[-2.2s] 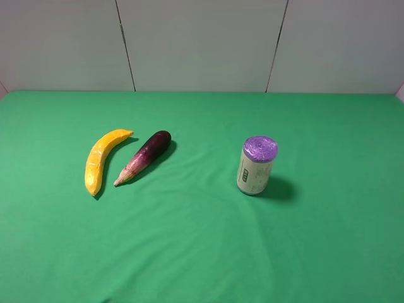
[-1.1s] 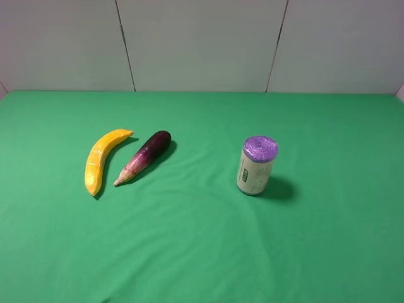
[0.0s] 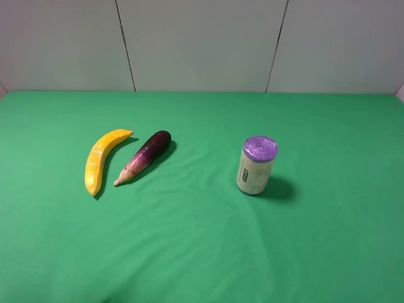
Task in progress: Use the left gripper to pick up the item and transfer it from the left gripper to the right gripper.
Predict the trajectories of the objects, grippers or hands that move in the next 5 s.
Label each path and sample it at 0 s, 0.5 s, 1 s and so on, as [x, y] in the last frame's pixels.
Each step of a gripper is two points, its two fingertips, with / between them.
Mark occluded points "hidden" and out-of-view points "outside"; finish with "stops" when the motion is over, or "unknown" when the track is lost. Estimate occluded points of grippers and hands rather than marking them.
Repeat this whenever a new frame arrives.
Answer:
left gripper: outside outside [0, 177]/[42, 170] [15, 184]/[74, 178] [45, 180]/[100, 176] [59, 181]/[112, 180] [59, 183]/[110, 184] [62, 184]/[105, 185] [68, 184]/[100, 185] [75, 182]/[96, 182] [75, 177]/[93, 178]

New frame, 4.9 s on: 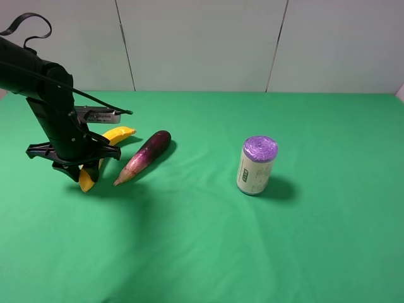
yellow banana: [101, 151] [93, 133] [77, 112] [61, 101] [75, 107] [111, 99] [146, 90] [186, 78] [233, 82] [257, 93] [265, 97]
left gripper: [77, 181]/[95, 181] [67, 165]/[87, 166] [49, 148]/[69, 148] [30, 139]/[51, 140] [38, 141]/[58, 146] [72, 133]/[89, 138] [106, 125]/[120, 131] [142, 114]/[155, 120] [181, 118]/[194, 125] [199, 128]/[212, 137] [204, 133]/[218, 141]
right gripper: outside outside outside outside outside outside outside [322, 74]/[361, 103] [308, 48]/[337, 86] [298, 50]/[323, 88] [292, 60]/[315, 95]

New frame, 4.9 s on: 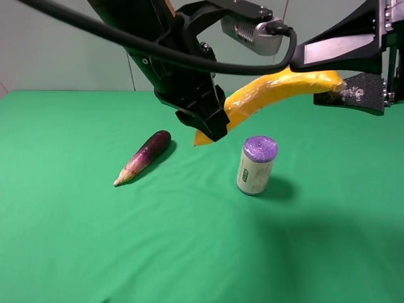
yellow banana: [265, 96] [264, 101] [264, 100] [265, 99] [265, 101] [264, 101] [266, 102] [269, 104] [273, 106] [273, 106] [276, 108]
left gripper: [205, 132]/[219, 140] [202, 137]/[217, 146] [202, 137]/[217, 146] [204, 138]/[221, 148] [203, 138]/[227, 153] [199, 133]/[235, 160] [194, 128]/[230, 153] [180, 114]/[213, 128] [90, 98]/[120, 115] [3, 119]/[31, 189] outside
right gripper: [292, 59]/[314, 96] [294, 61]/[317, 90] [297, 68]/[312, 90] [299, 75]/[309, 88] [299, 77]/[309, 89] [299, 78]/[309, 89] [300, 79]/[310, 90] [302, 81]/[312, 91] [305, 84]/[315, 93] stops

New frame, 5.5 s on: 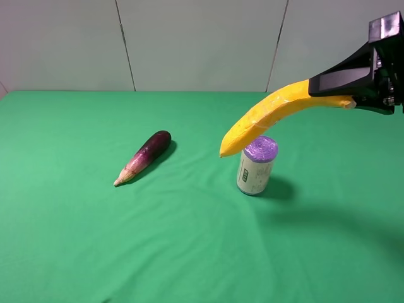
yellow banana: [279, 109] [280, 109] [285, 107] [289, 97] [295, 91] [306, 98] [305, 111] [299, 128] [296, 136] [299, 146] [299, 149]
right gripper: [309, 88]/[319, 97] [310, 88]/[320, 97] [313, 87]/[322, 96] [318, 78]/[327, 90] [322, 73]/[332, 88] [331, 81]/[340, 95] [328, 97]/[336, 111] [322, 117]/[328, 131] [315, 127]/[323, 143] [312, 129]/[331, 159] [322, 116]/[346, 149]

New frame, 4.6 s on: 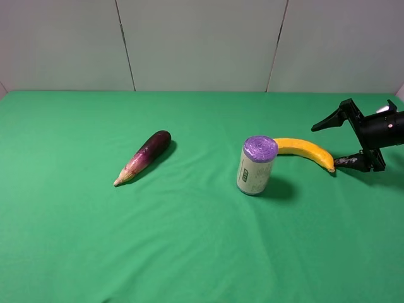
right gripper: [312, 129]/[333, 163] [326, 110]/[351, 144] [344, 95]/[376, 126] [363, 82]/[402, 114] [365, 80]/[403, 112] outside outside outside outside outside outside

